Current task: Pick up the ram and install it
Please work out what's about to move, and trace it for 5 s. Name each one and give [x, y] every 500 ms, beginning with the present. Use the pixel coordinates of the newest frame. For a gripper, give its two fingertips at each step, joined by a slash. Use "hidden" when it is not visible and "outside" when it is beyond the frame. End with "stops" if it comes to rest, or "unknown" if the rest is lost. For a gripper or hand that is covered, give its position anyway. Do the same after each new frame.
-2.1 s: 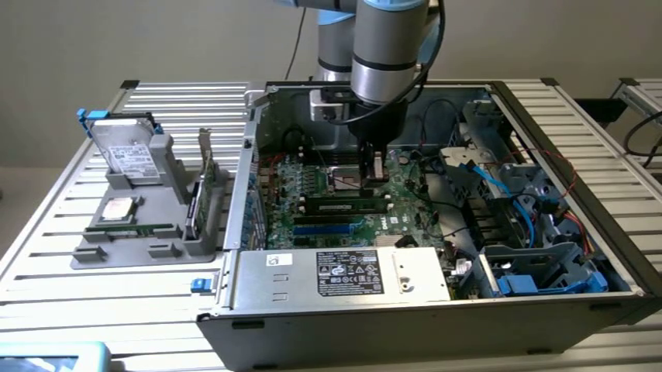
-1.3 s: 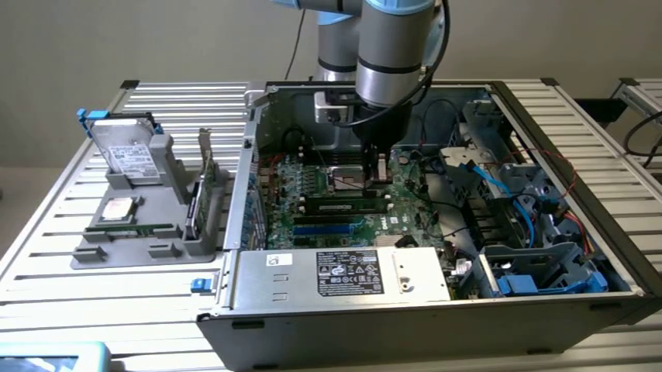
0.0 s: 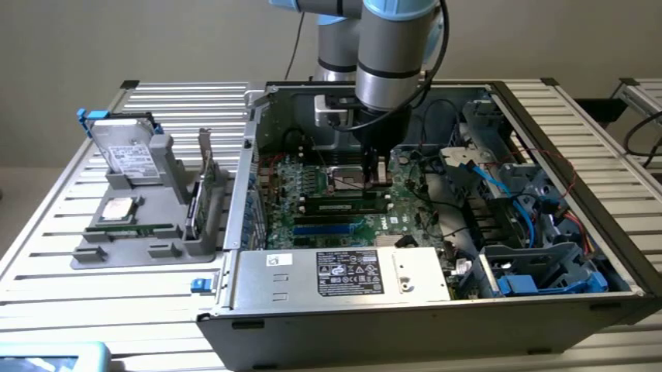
gripper: [369, 198]/[369, 198] [368, 198]/[368, 199] [368, 199]/[368, 199] [368, 200]/[368, 200] [368, 200]/[368, 200] [368, 200]/[368, 201] [368, 200]/[368, 200] [365, 198]/[365, 198] [356, 198]/[356, 199] [347, 199]/[347, 199] [341, 199]/[341, 199]

